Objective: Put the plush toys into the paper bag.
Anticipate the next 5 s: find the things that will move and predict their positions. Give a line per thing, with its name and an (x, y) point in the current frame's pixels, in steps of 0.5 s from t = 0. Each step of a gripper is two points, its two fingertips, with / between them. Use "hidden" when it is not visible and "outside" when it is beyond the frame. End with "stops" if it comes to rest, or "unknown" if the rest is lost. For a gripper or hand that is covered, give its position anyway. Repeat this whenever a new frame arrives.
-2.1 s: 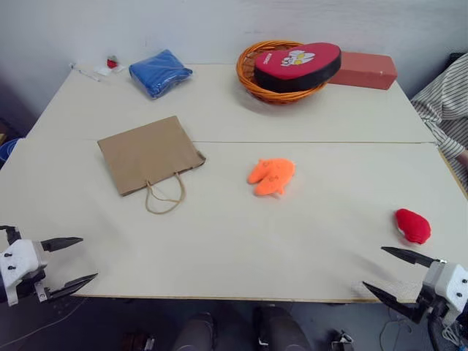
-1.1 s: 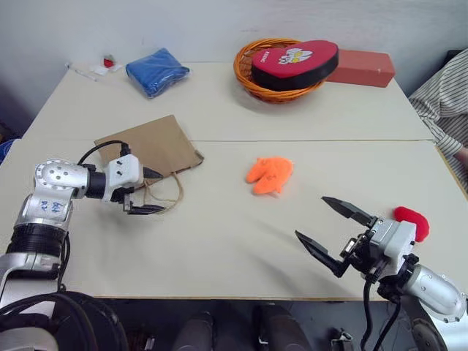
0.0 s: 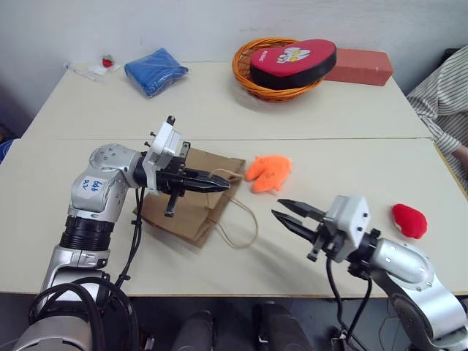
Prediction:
brown paper bag: (192, 195) (192, 195) (194, 197) (198, 199) (199, 198) (200, 198) (196, 198) (196, 197) (196, 195) (197, 194) (202, 191)
orange plush toy: (271, 175) (271, 175) (271, 175) (271, 175) (271, 175) (271, 175) (271, 175) (270, 183) (268, 193) (267, 203) (225, 201)
left gripper: (230, 184)/(230, 188) (234, 184)/(233, 187) (235, 185)/(234, 189) (226, 170)/(225, 173) (205, 155)/(204, 158) (214, 165)/(214, 168) (215, 167)/(214, 170) (218, 166)/(217, 170) (220, 165)/(219, 169) (222, 164)/(222, 167) (238, 167)/(238, 171)
right gripper: (277, 200)/(271, 210) (239, 206)/(239, 209) (216, 207)/(216, 209) (203, 213)/(203, 216) (223, 210)/(221, 217) (277, 194)/(263, 221) (348, 224)/(322, 243) (319, 207)/(300, 220) (296, 207)/(285, 215) (273, 207)/(271, 210) (226, 200)/(225, 203)

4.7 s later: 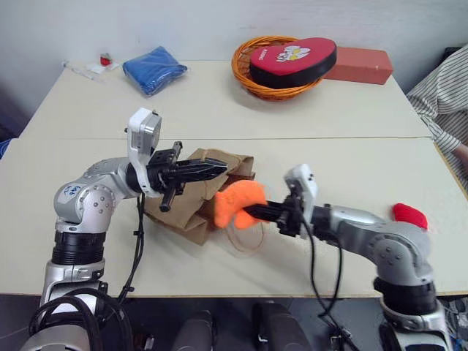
brown paper bag: (200, 195) (203, 189) (203, 188) (206, 194) (210, 195) (212, 197) (214, 199) (213, 199) (212, 199) (208, 199) (206, 199)
orange plush toy: (240, 203) (215, 200) (215, 198) (217, 201) (220, 204) (221, 206) (222, 209) (220, 209) (218, 209) stops
red plush toy: (408, 220) (408, 220) (408, 220) (408, 220) hidden hidden (419, 227) (398, 219) (305, 199) (236, 188) (227, 190)
left gripper: (227, 165)/(227, 169) (246, 168)/(245, 172) (247, 166)/(246, 169) (243, 162)/(242, 165) (239, 163)/(238, 167) (238, 169)/(237, 173) (238, 175)/(238, 179) (242, 174)/(241, 177) (237, 166)/(236, 170) (234, 165)/(233, 169) (231, 169)/(231, 173)
right gripper: (246, 206)/(244, 209) (214, 196)/(212, 199) (212, 197)/(211, 201) (245, 189)/(232, 200) (336, 184)/(310, 204) (398, 201)/(364, 218) (450, 224)/(409, 234) (406, 215)/(390, 222) (306, 194)/(300, 201) (235, 183)/(232, 189) (248, 185)/(241, 199)

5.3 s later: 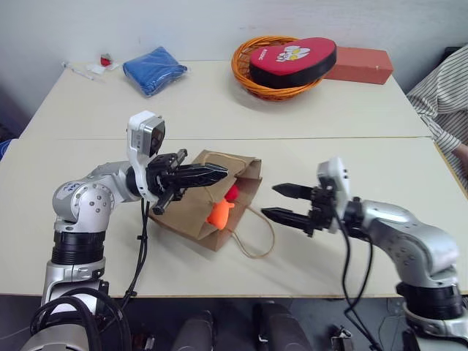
brown paper bag: (207, 199) (205, 198) (203, 198) (202, 198) (202, 198) (209, 196) (236, 180) (248, 170) stops
orange plush toy: (215, 210) (214, 209) (210, 207) (209, 207) (210, 206) (216, 204) (238, 189) (247, 180) stops
red plush toy: (227, 192) (227, 190) (223, 189) (222, 189) (222, 188) (228, 186) (246, 170) (252, 161) stops
left gripper: (228, 170)/(227, 174) (227, 162)/(226, 165) (220, 150)/(220, 154) (221, 151)/(221, 154) (222, 151)/(222, 154) (224, 149)/(223, 153) (224, 125)/(224, 128) (217, 113)/(221, 122) (207, 117)/(216, 135) (189, 135)/(200, 162) (211, 158)/(228, 187)
right gripper: (272, 187)/(260, 210) (291, 234)/(280, 239) (277, 240)/(276, 243) (278, 244)/(278, 246) (267, 240)/(267, 242) (260, 216)/(260, 218) (287, 155)/(287, 157) (298, 142)/(297, 150) (308, 163)/(303, 179) (322, 192)/(314, 214) (283, 197)/(280, 208)

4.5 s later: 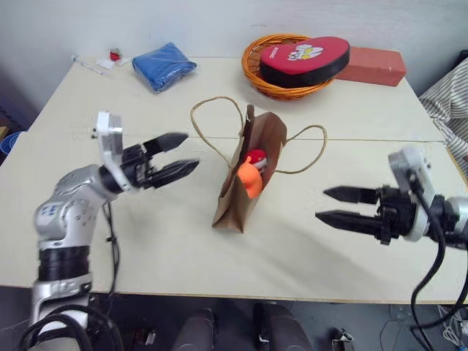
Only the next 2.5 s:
brown paper bag: (249, 170) (247, 169) (246, 168) (245, 169) (248, 188) (262, 216)
orange plush toy: (247, 180) (246, 179) (244, 177) (241, 175) hidden (256, 210)
left gripper: (189, 135)/(200, 162) (211, 158)/(228, 187) (229, 176)/(250, 206) (224, 172)/(243, 194) (212, 180)/(216, 183) (222, 193)/(224, 197)
right gripper: (322, 192)/(314, 214) (283, 197)/(280, 208) (250, 201)/(250, 204) (251, 204)/(252, 206) (289, 212)/(290, 215) (361, 220)/(360, 223)

